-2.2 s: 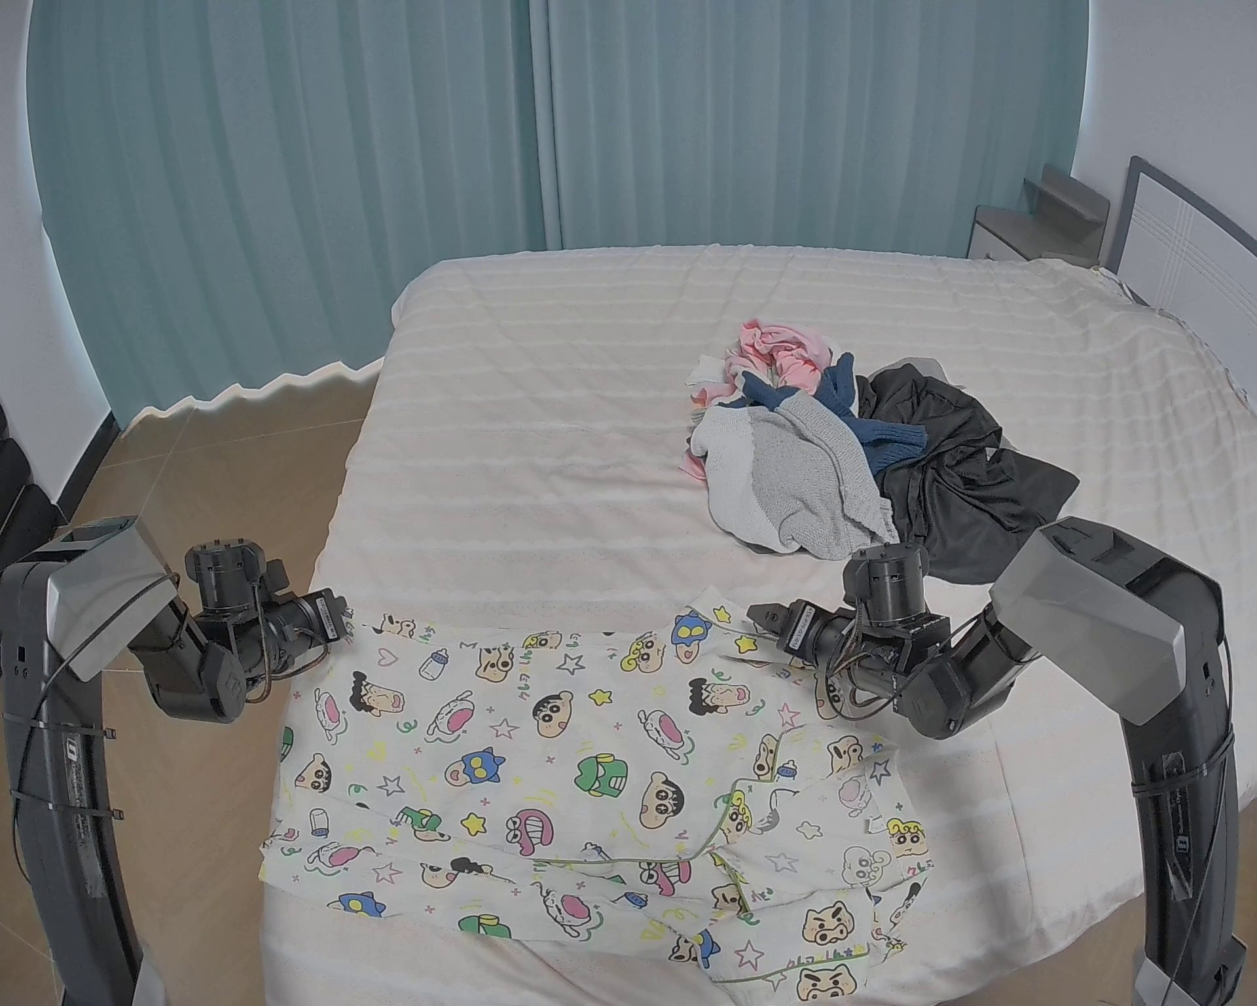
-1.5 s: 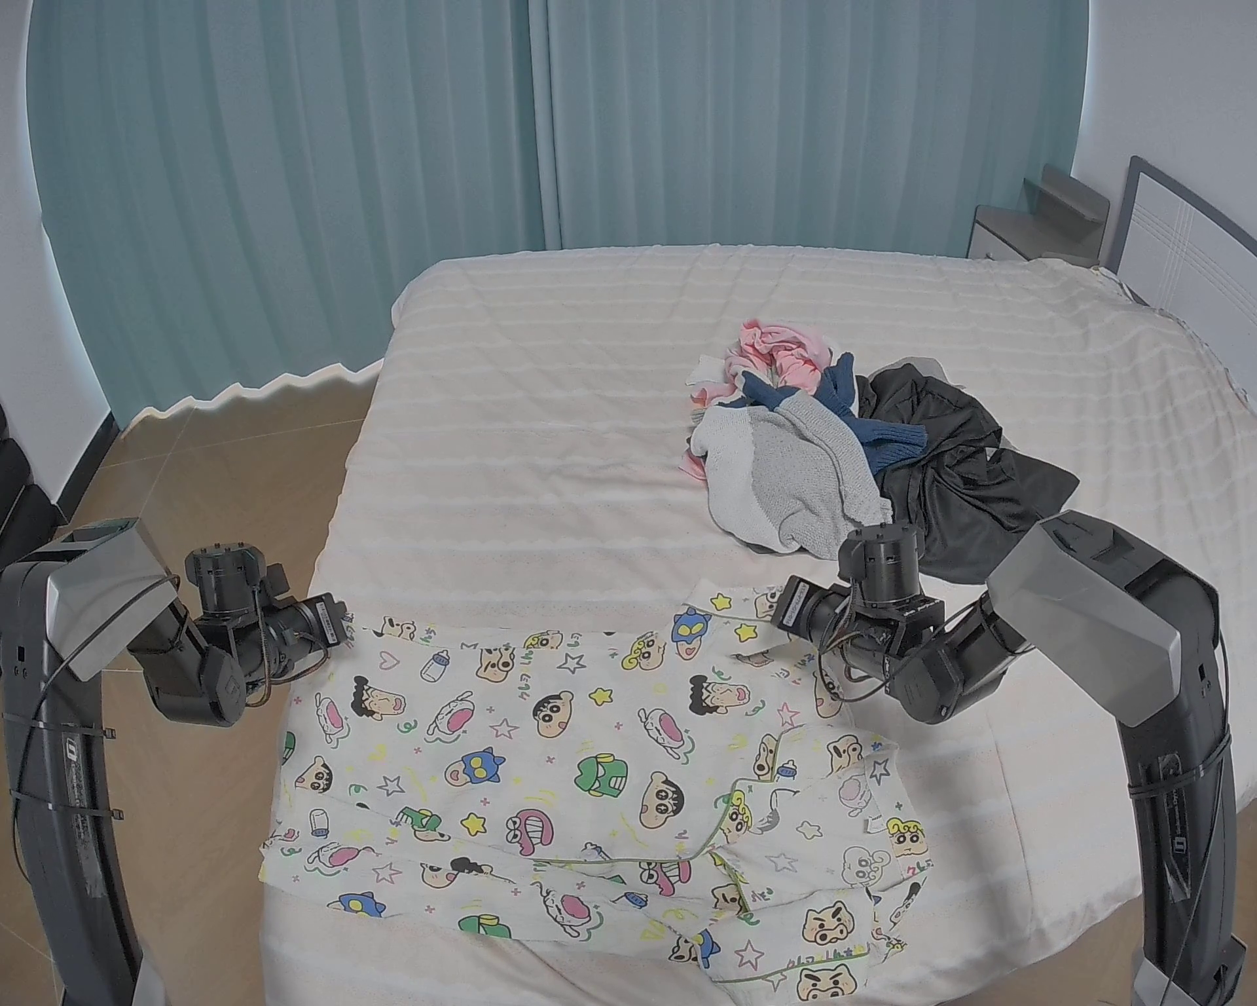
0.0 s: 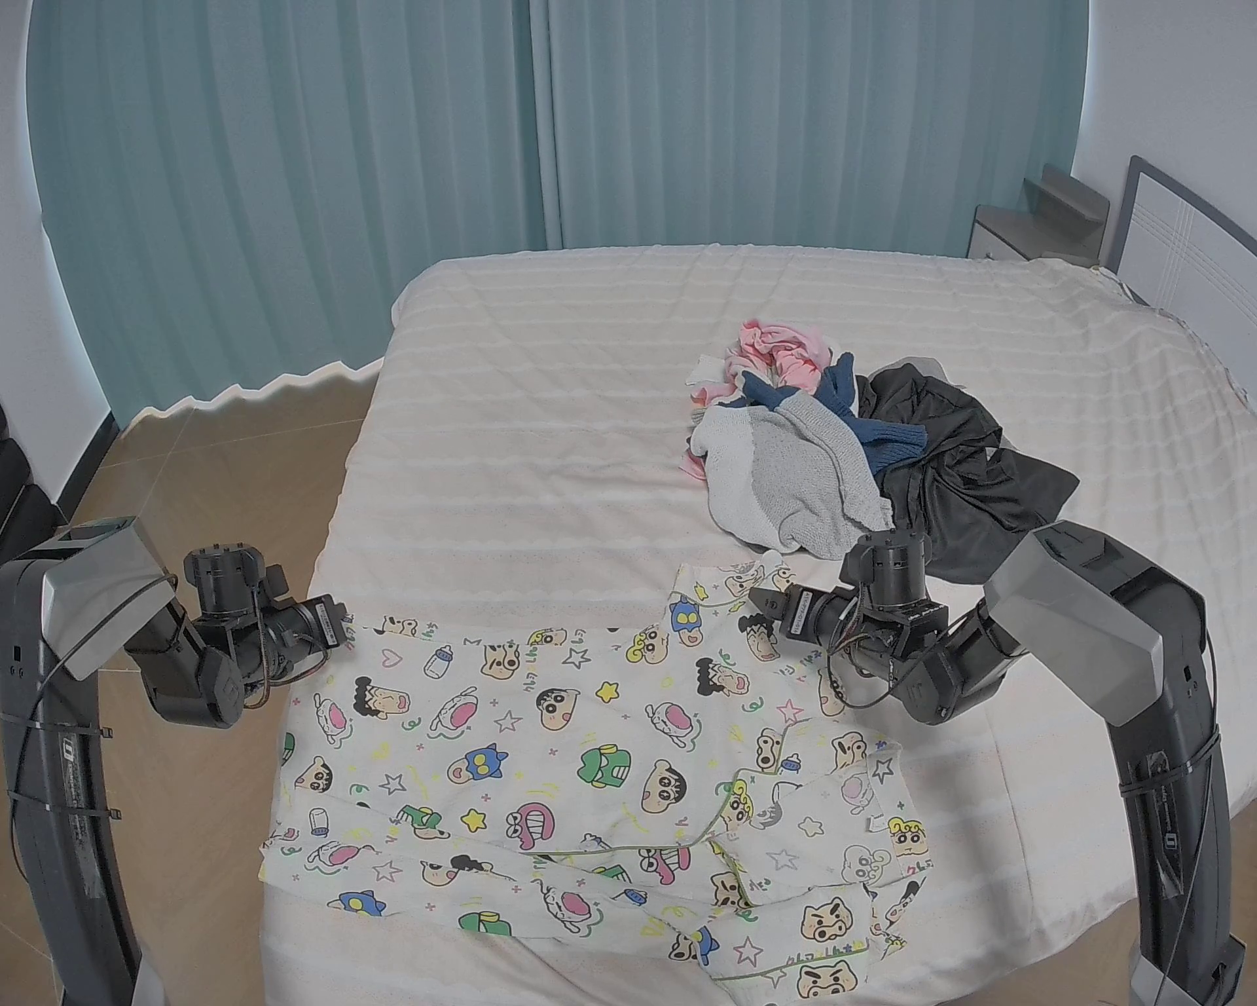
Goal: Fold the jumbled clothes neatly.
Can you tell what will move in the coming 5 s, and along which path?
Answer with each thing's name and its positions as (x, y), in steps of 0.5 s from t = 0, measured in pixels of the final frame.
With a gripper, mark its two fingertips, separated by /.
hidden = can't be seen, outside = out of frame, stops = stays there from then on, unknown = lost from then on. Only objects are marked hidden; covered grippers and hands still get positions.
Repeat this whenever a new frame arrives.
white cartoon-print pajama shirt: (611, 786) (611, 786) (611, 786) (610, 786) (606, 792) (605, 821) (608, 840) (610, 849) stops
robot's left gripper: (333, 607)/(336, 606) (333, 605)/(337, 604) (333, 606)/(337, 605) (328, 600)/(332, 599) (316, 600)/(319, 600) (304, 670)/(307, 670) (284, 728)/(288, 729) (283, 770)/(286, 771) (287, 787)/(291, 789) (297, 813)/(301, 815) (265, 797)/(329, 815)
robot's right gripper: (753, 583)/(822, 600) (739, 611)/(808, 621) (766, 622)/(770, 623) (781, 608)/(784, 609) (794, 633)/(797, 634) (816, 681)/(819, 681) (826, 763)/(829, 763) (833, 811)/(836, 810) (837, 838)/(839, 836) (839, 845)/(842, 844) (809, 846)/(876, 822)

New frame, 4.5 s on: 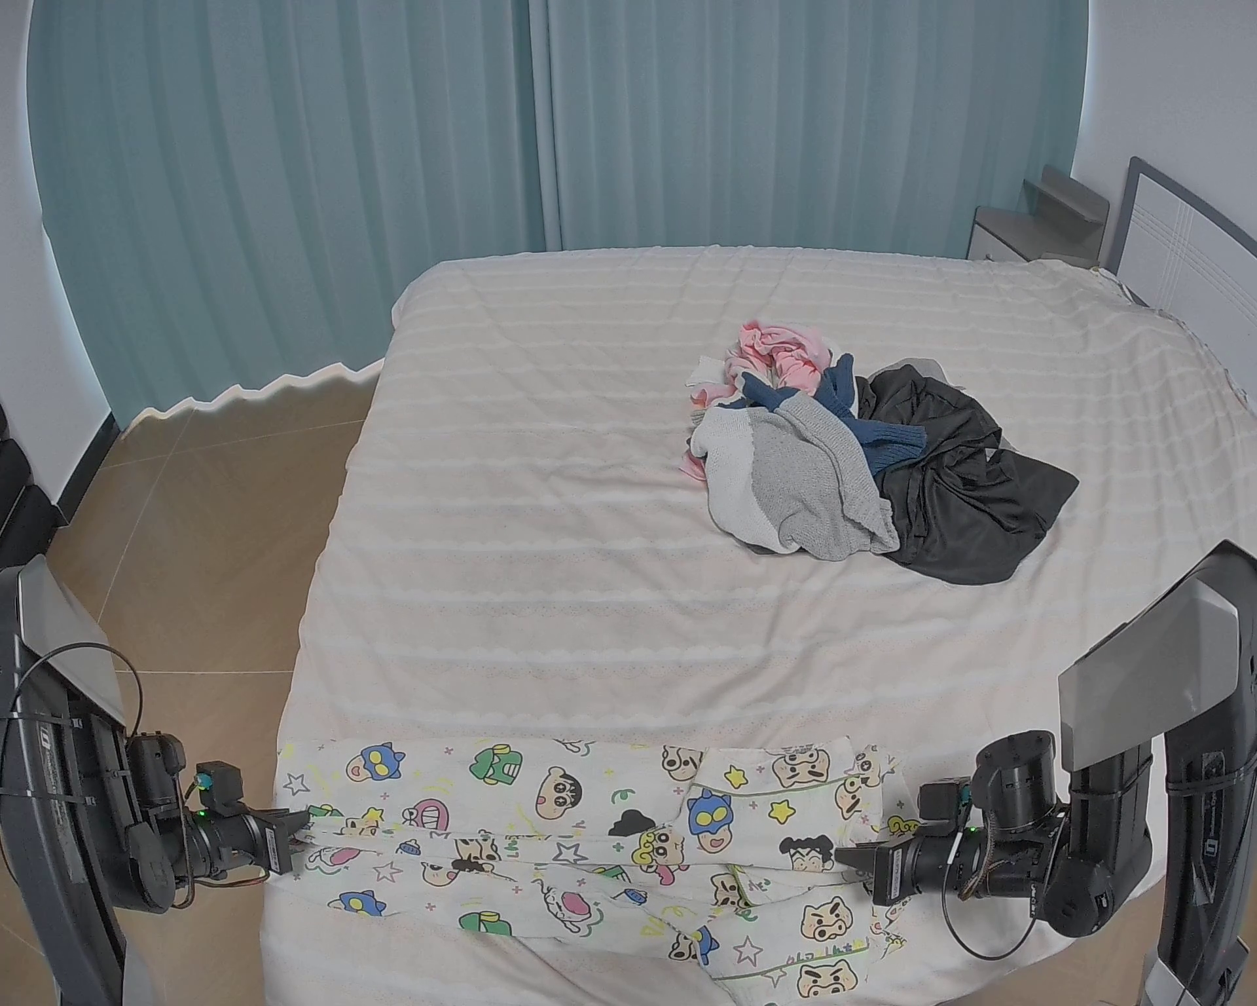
robot's left gripper: (297, 813)/(301, 815) (265, 797)/(329, 815) (229, 770)/(277, 743) (241, 716)/(240, 635) (266, 742)/(267, 664) (269, 750)/(271, 673) (269, 755)/(275, 681) (246, 764)/(285, 721) (235, 771)/(299, 763) (262, 823)/(322, 806) (258, 783)/(317, 777)
robot's right gripper: (839, 845)/(842, 844) (809, 846)/(876, 822) (844, 780)/(910, 761) (802, 733)/(871, 727) (782, 741)/(832, 741) (820, 738)/(823, 738) (825, 749)/(830, 749) (824, 695)/(901, 696) (915, 689)/(992, 692) (932, 696)/(1006, 697) (920, 719)/(996, 715)

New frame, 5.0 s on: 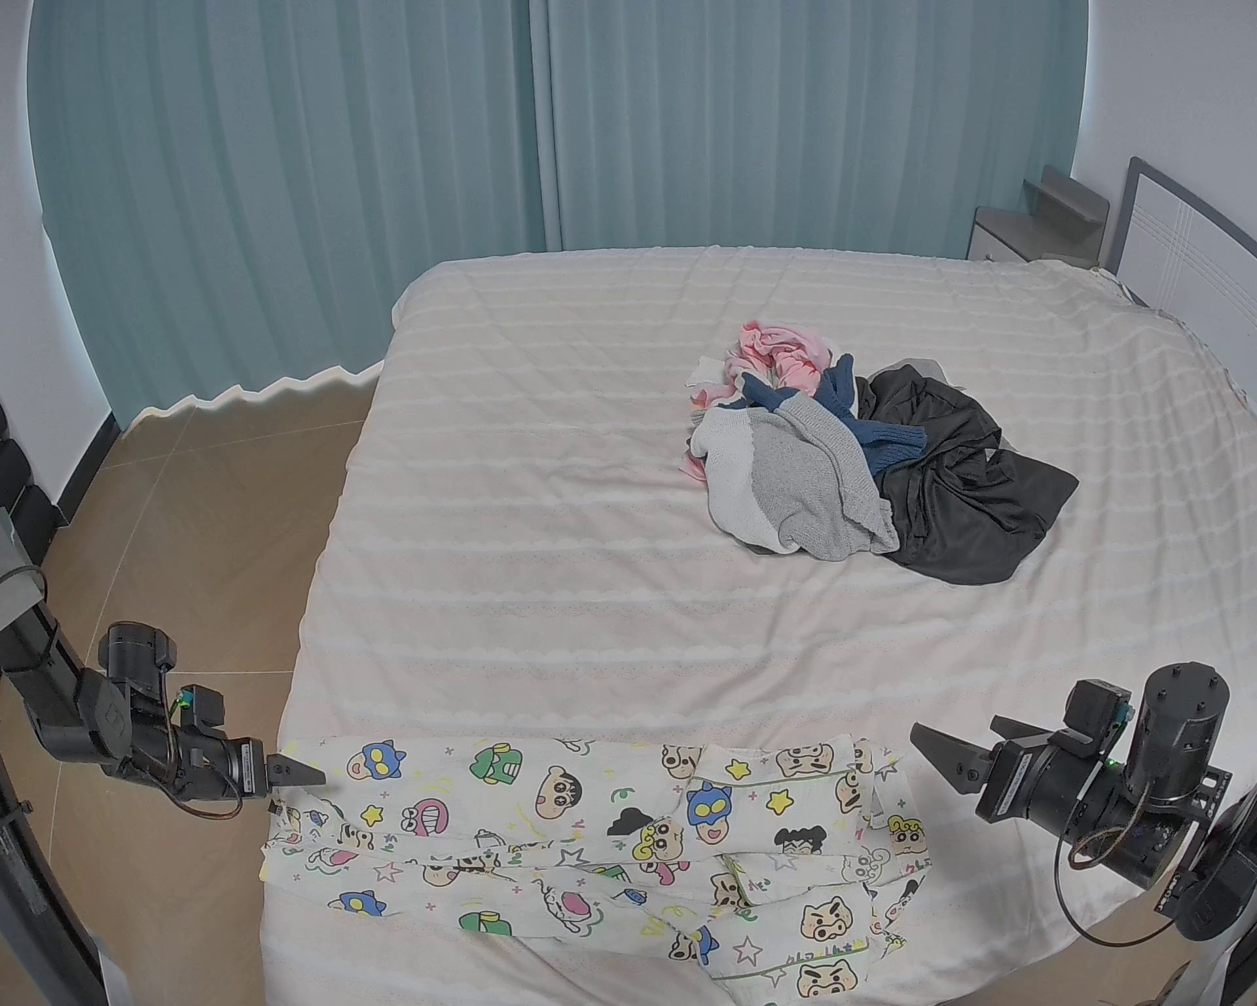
white cartoon-print pajama shirt: (613, 853) (613, 853) (613, 853) (613, 853) (605, 852) (570, 849) (508, 839) (465, 830) (437, 821) (460, 818) (513, 819)
robot's left gripper: (258, 783)/(317, 777) (274, 810)/(336, 809) (287, 820)/(352, 827) (323, 815)/(327, 815) (308, 817)/(312, 818) (252, 788)/(256, 788) (188, 766)/(192, 765) (128, 735)/(131, 733) (156, 708)/(159, 706) (262, 696)/(267, 694) (419, 699)/(426, 696)

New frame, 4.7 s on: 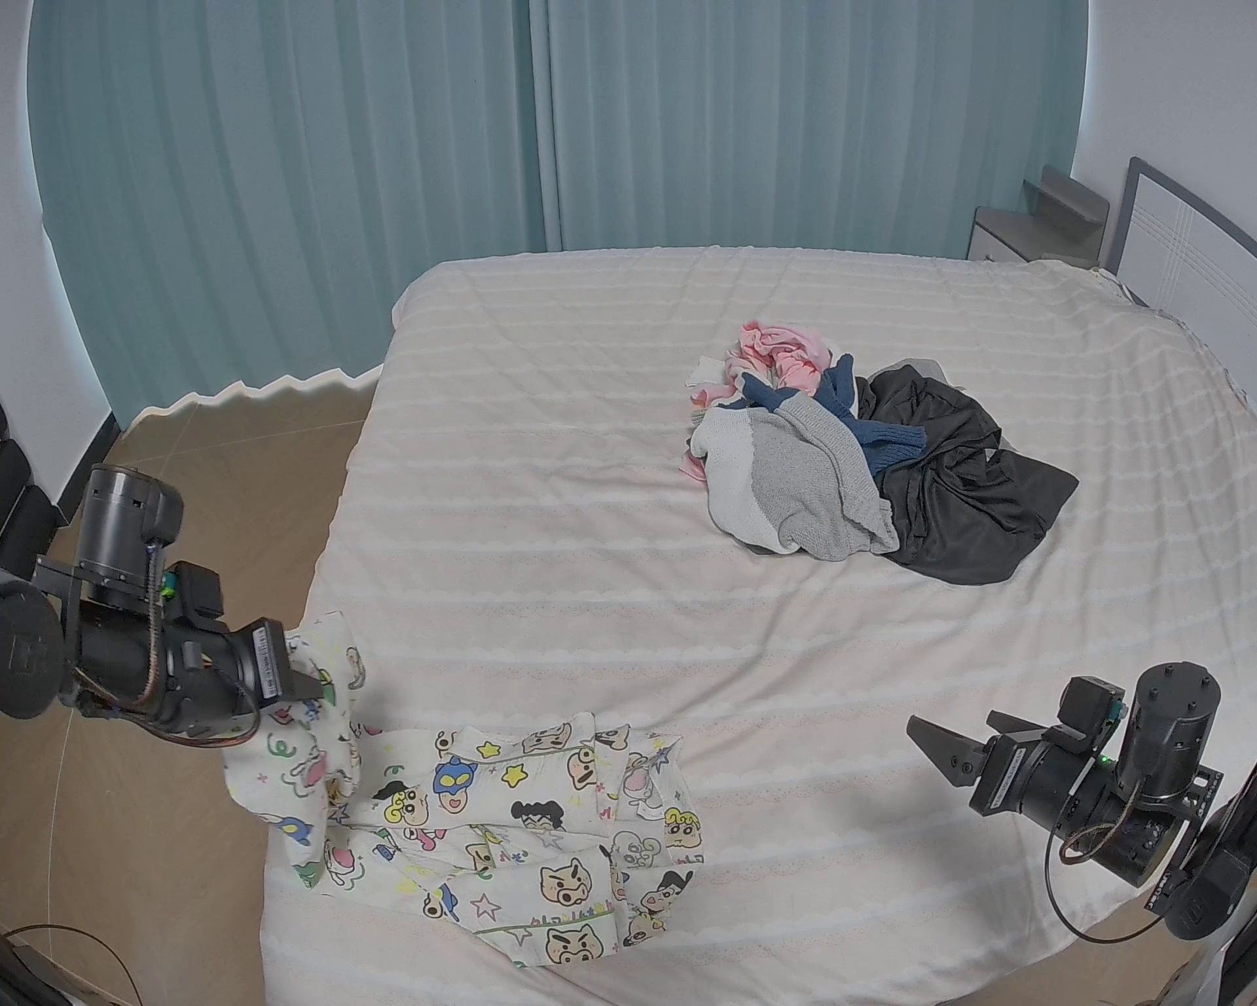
white cartoon-print pajama shirt: (469, 817) (519, 819) (531, 820) stops
robot's left gripper: (309, 693)/(314, 690) (464, 707)/(471, 705) (553, 741)/(559, 739) (526, 763)/(623, 726) (464, 718)/(549, 661) (344, 712)/(376, 623) (343, 731)/(367, 657) (354, 798)/(384, 732) (357, 807)/(387, 741) stops
robot's right gripper: (917, 712)/(992, 710) (918, 711)/(993, 710) (917, 712)/(993, 711) (917, 712)/(992, 711) (913, 713)/(988, 712) (767, 656)/(863, 649) (585, 690)/(690, 650) (580, 762)/(674, 712) (625, 721)/(631, 717) (659, 713)/(663, 712) (655, 715)/(719, 696)

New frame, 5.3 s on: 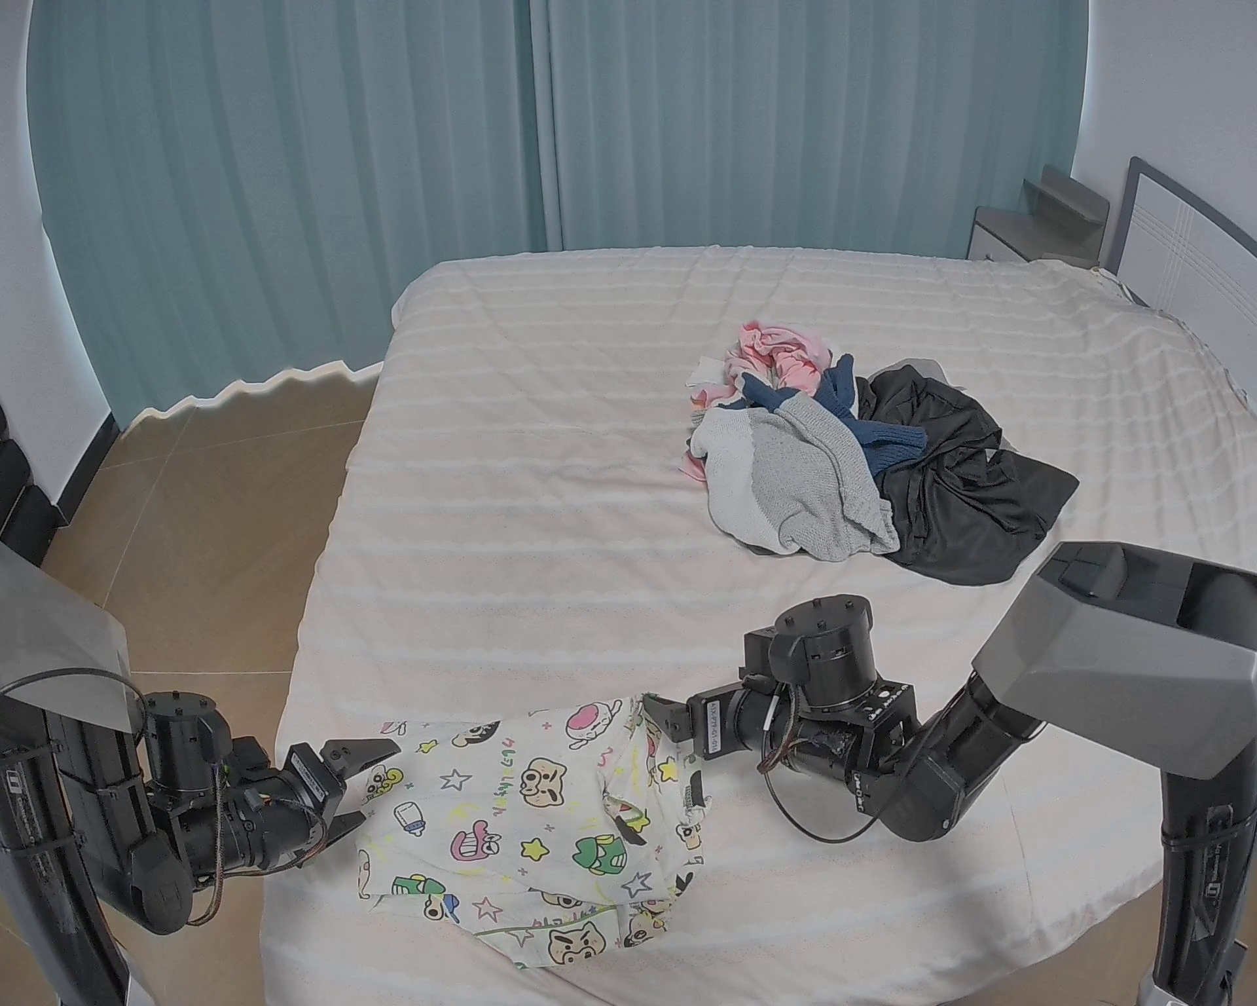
robot's left gripper: (360, 812)/(390, 746) (360, 812)/(391, 747) (360, 813)/(391, 747) (357, 812)/(389, 747) (344, 795)/(382, 737) (325, 814)/(381, 780) (336, 778)/(381, 740) (345, 798)/(398, 771) (360, 805)/(420, 783) (371, 809)/(431, 787) (400, 798)/(405, 796)
robot's right gripper: (647, 690)/(738, 666) (574, 741)/(674, 707) (631, 775)/(726, 740) (696, 803)/(788, 768) (658, 782)/(748, 781) (630, 814)/(720, 811) (633, 823)/(720, 820) (618, 814)/(703, 812) (596, 806)/(682, 808) (589, 797)/(675, 800) (628, 799)/(634, 800)

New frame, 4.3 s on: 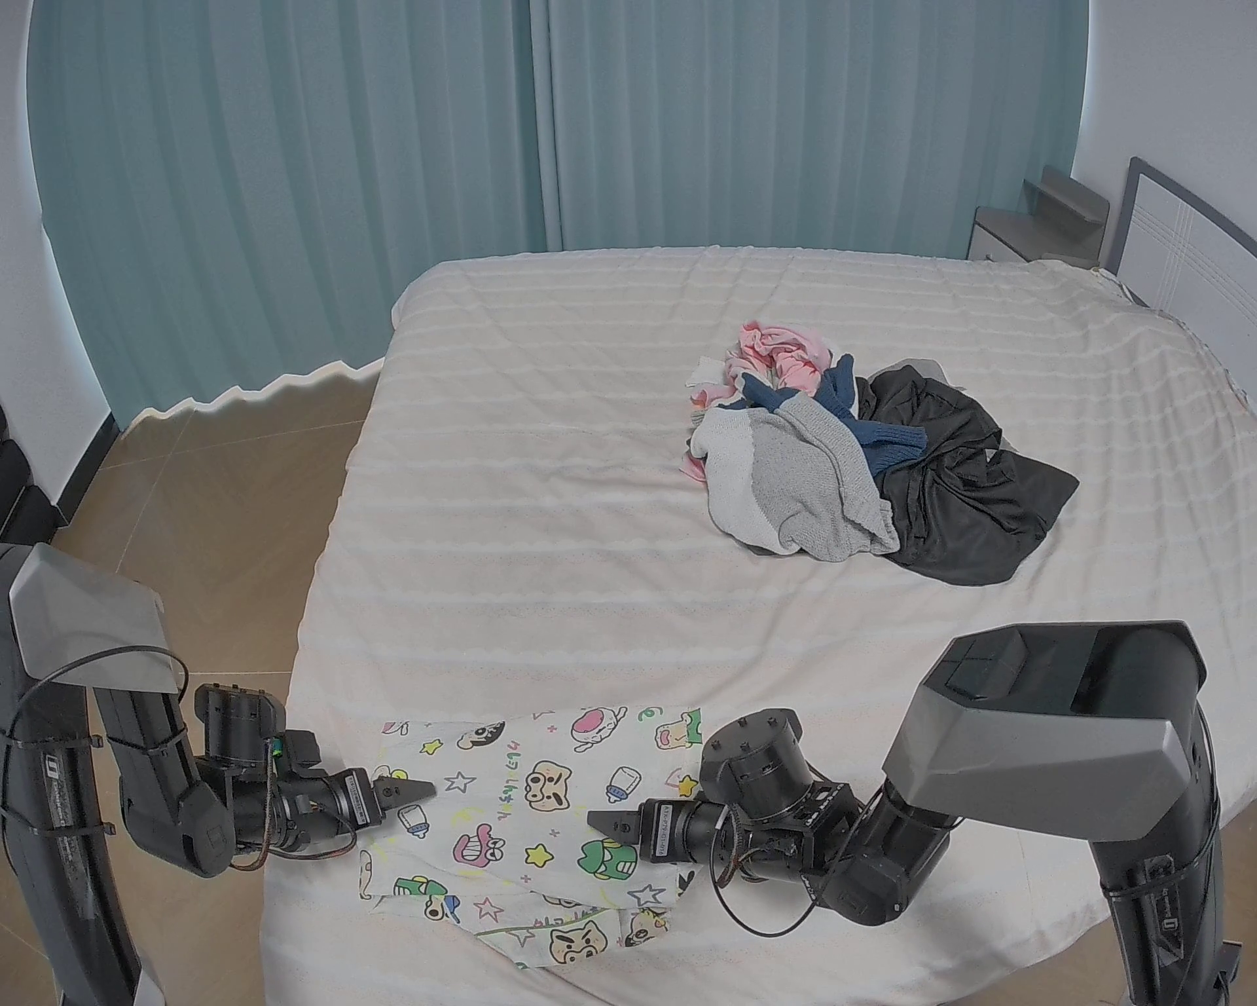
white cartoon-print pajama shirt: (536, 825) (537, 821) (538, 817) (539, 809) (542, 784) (566, 780) (588, 788) (609, 795) (631, 799) (654, 803) (658, 813)
robot's left gripper: (367, 808)/(428, 787) (384, 803)/(420, 790) (399, 800)/(404, 798) (392, 767)/(397, 764) (380, 745)/(386, 742) (405, 729)/(411, 725) (424, 729)/(430, 725) (468, 743)/(474, 738) (491, 749)/(498, 745) (505, 757)/(512, 753) (506, 774)/(513, 771)
robot's right gripper: (591, 806)/(676, 808) (605, 798)/(657, 800) (629, 795)/(635, 795) (637, 770)/(644, 770) (641, 739)/(648, 740) (658, 738)/(665, 738) (672, 736)/(679, 737) (713, 736)/(719, 736) (739, 736)/(745, 737) (758, 743)/(764, 744) (761, 759)/(767, 760)

